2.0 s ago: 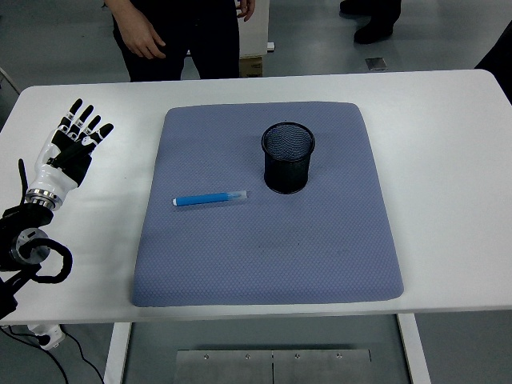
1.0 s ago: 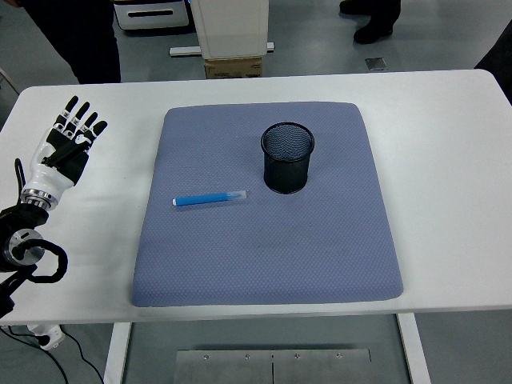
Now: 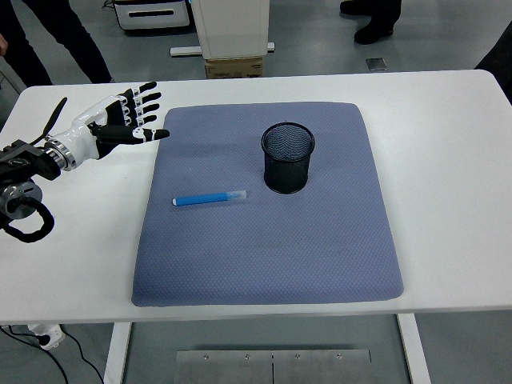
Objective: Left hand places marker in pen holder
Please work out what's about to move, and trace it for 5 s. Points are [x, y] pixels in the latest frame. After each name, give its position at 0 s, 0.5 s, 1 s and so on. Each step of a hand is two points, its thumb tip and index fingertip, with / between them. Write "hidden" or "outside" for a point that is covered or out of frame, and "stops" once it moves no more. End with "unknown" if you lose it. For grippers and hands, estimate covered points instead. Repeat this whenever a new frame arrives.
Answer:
blue marker: [210, 198] [210, 198] [210, 198] [210, 198] [210, 198] [210, 198] [210, 199] [210, 204] [214, 206] stops
black and white robot hand: [169, 134]/[155, 84] [183, 163]/[197, 100] [186, 160]/[198, 101] [194, 190]/[215, 131] [206, 212]/[235, 153] [205, 223]/[243, 168] [201, 224]/[237, 181] [209, 216]/[232, 198] [211, 212]/[227, 205] [212, 209]/[224, 207] [212, 206]/[227, 202]

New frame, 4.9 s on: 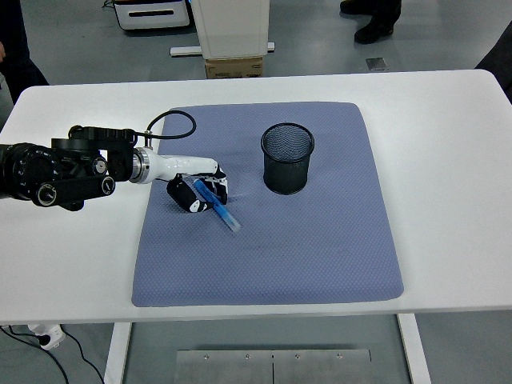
blue marker: [217, 205] [214, 207] [213, 209] [213, 210] [214, 209] [213, 206] [211, 209] [213, 208] [205, 210] [208, 204] [210, 194]
black and white robot hand: [212, 205]/[225, 203] [213, 210]/[230, 200] [210, 214]/[230, 206] [212, 215]/[232, 208] [212, 214]/[224, 212] [211, 210]/[222, 208] [208, 214]/[226, 209] [210, 210]/[222, 210] [203, 218]/[237, 197] [207, 210]/[229, 199] [209, 198]/[222, 197]

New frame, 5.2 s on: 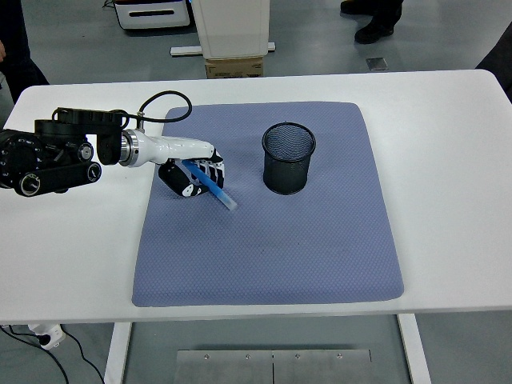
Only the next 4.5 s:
blue marker: [209, 184] [212, 171] [214, 170] [225, 139] [265, 115] [297, 120] [316, 119] [303, 143] [289, 153] [287, 153]
black and white robot hand: [207, 189]/[221, 188] [211, 176]/[225, 174] [214, 174]/[226, 172] [224, 144]/[238, 141] [263, 121]/[279, 115] [296, 126]/[310, 117] [317, 126]/[329, 113] [327, 138]/[332, 92] [297, 108]/[281, 47] [228, 91]/[198, 40]

